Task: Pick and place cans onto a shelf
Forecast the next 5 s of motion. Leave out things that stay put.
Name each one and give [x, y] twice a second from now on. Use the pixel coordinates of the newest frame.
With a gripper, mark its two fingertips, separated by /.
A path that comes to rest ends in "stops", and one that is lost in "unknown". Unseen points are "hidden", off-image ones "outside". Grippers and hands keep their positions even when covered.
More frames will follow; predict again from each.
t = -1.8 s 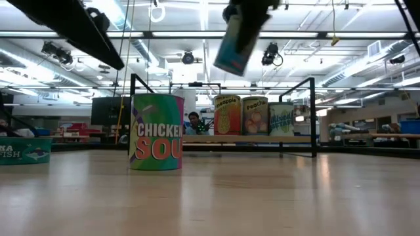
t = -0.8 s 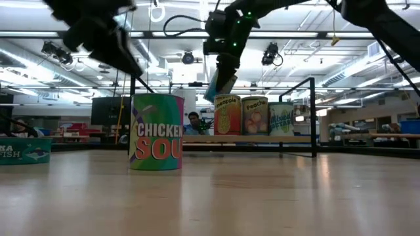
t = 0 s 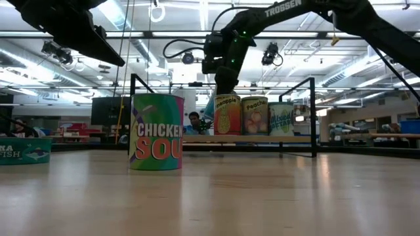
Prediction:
light blue can: [219, 108] [220, 107] [221, 112] [222, 116] hidden hidden hidden hidden hidden hidden hidden
robot's right gripper: [215, 105]/[216, 108] [217, 105]/[217, 108] [217, 110]/[217, 111] [219, 117]/[219, 117] [219, 116]/[219, 117] [218, 108]/[218, 108] [215, 92]/[215, 94] [217, 95]/[221, 92] [220, 109]/[223, 106] [221, 106]/[223, 101] [199, 88]/[198, 86]

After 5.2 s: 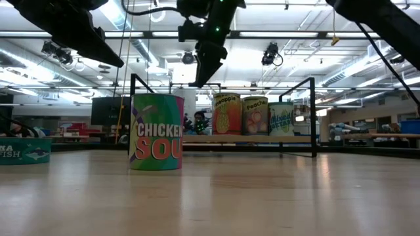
chicken soup can: [156, 132] [156, 132] [156, 132] [156, 132] [156, 132] [156, 132] [156, 132] [156, 132] [156, 132] [158, 132] [167, 132]
robot's left gripper: [123, 64]/[119, 61] [120, 67]/[116, 64] [119, 68]/[115, 65] [120, 69]/[115, 65] [120, 69]/[115, 66] [119, 69]/[115, 66] [120, 69]/[115, 65] [119, 67]/[114, 64] [112, 78]/[98, 70] [123, 110]/[98, 100] [150, 132]/[129, 125]
robot's right gripper: [198, 87]/[196, 83] [210, 109]/[204, 98] [221, 119]/[212, 107] [235, 126]/[230, 117] [234, 129]/[230, 121] [233, 130]/[230, 121] [234, 131]/[229, 120] [228, 81]/[226, 76] [220, 66]/[219, 67] [226, 87]/[225, 87] [235, 96]/[236, 97]

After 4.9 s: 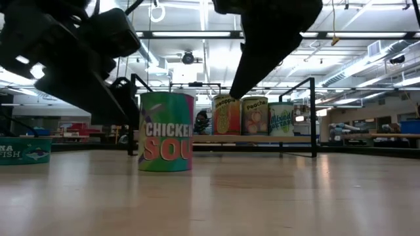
chicken soup can: [166, 132] [170, 131] [175, 131] [176, 131] [174, 131] [191, 94] [200, 88] [197, 103] [195, 112] [195, 117] [196, 120]
robot's left gripper: [145, 130]/[123, 122] [175, 133]/[156, 128] [180, 131]/[161, 130] [183, 128]/[165, 127] [190, 119]/[178, 112] [195, 96]/[191, 86] [211, 74]/[215, 68] [192, 96]/[199, 94] [197, 113]/[205, 112] [198, 117]/[204, 118] [198, 111]/[204, 112]
robot's right gripper: [234, 97]/[235, 98] [235, 95]/[237, 96] [217, 117]/[224, 113] [208, 118]/[216, 113] [206, 115]/[214, 112] [250, 90]/[255, 89] [261, 66]/[265, 67] stops

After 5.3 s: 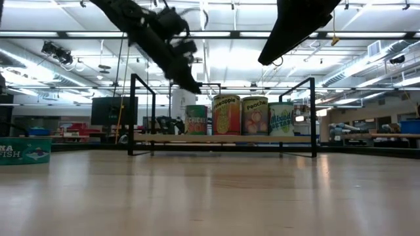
teal tuna fish can: [21, 151] [21, 151] [21, 151] [21, 151] [21, 151] [22, 151] [37, 142] [116, 114] [184, 104] [187, 124] [187, 127]
robot's left gripper: [197, 94]/[202, 94] [175, 64]/[158, 46] [79, 80]/[47, 57] outside [7, 152]/outside [26, 161]/outside [39, 160]/[22, 157] [142, 119]/[133, 110] [188, 111]/[185, 109] [189, 130]/[189, 131] [193, 131]/[192, 133]
robot's right gripper: [261, 63]/[264, 64] [258, 56]/[261, 57] [255, 52]/[254, 51] [253, 47]/[247, 46] [252, 46]/[246, 47] [250, 44]/[245, 46] [249, 42]/[245, 45] [260, 53]/[254, 54] [263, 56]/[256, 56] [257, 51]/[252, 52] [254, 48]/[251, 51]

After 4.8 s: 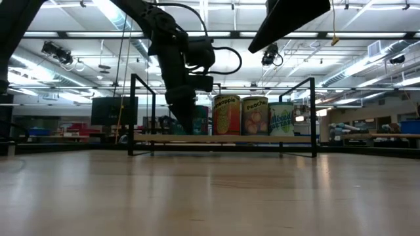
robot's left gripper: [193, 132]/[192, 134] [193, 126]/[191, 130] [193, 113]/[186, 120] [200, 109]/[190, 124] [203, 96]/[198, 110] [195, 94]/[198, 95] [195, 98]/[201, 97] [195, 114]/[199, 113] [193, 118]/[197, 118] [193, 114]/[196, 114] [201, 68]/[202, 67]
robot's right gripper: [255, 49]/[251, 52] [252, 45]/[249, 50] [250, 43]/[248, 49] [250, 43]/[248, 48] [251, 43]/[248, 48] [249, 44]/[246, 49] [246, 45]/[244, 49] [245, 44]/[243, 49] [244, 43]/[243, 48] [245, 43]/[243, 48] [260, 50]/[257, 49]

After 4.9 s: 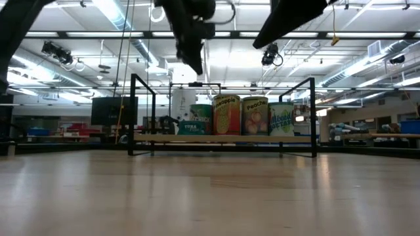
robot's left gripper: [201, 76]/[202, 76] [190, 42]/[190, 40] [168, 71]/[167, 70] [154, 60]/[152, 57] [143, 30]/[141, 27] [122, 31]/[120, 28] [106, 21]/[104, 18] [101, 17]/[98, 14] stops
robot's right gripper: [256, 45]/[254, 46] [287, 47]/[280, 50] [297, 24]/[288, 36] outside/[294, 16] outside/[306, 7] [331, 2]/[316, 24] [336, 20]/[326, 40] [329, 33]/[327, 54] stops

